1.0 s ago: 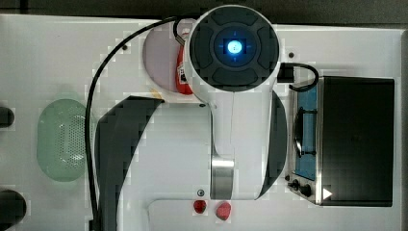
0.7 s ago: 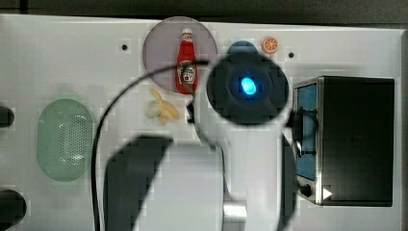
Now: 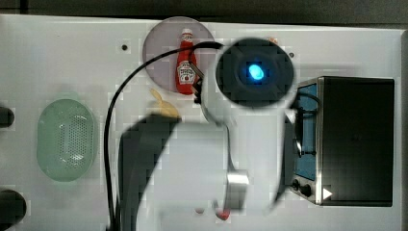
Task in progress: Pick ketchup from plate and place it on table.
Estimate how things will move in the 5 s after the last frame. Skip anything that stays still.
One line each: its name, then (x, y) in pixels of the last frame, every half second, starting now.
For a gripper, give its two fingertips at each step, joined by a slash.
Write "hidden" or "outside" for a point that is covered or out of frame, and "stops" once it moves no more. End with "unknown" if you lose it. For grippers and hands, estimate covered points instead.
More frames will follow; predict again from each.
red ketchup bottle: (186, 63) hidden hidden hidden hidden hidden hidden hidden hidden hidden (229, 85)
robot gripper: (223, 98)/(268, 74) (193, 72)/(228, 56) (186, 51)/(216, 41) (180, 44)/(208, 43) (173, 55)/(200, 57) (173, 60)/(198, 63) (177, 60)/(195, 64) (181, 61)/(199, 65) (193, 68)/(214, 73) (206, 76)/(228, 82) (216, 91)/(238, 97)

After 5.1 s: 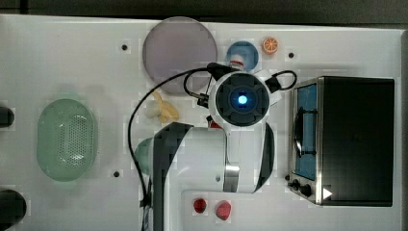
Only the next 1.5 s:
red ketchup bottle: (228, 96) (224, 106) (220, 116) (218, 121)
robot gripper: (217, 100)/(237, 105) (214, 109)/(232, 114) (211, 118)/(228, 123) (209, 123)/(226, 128)

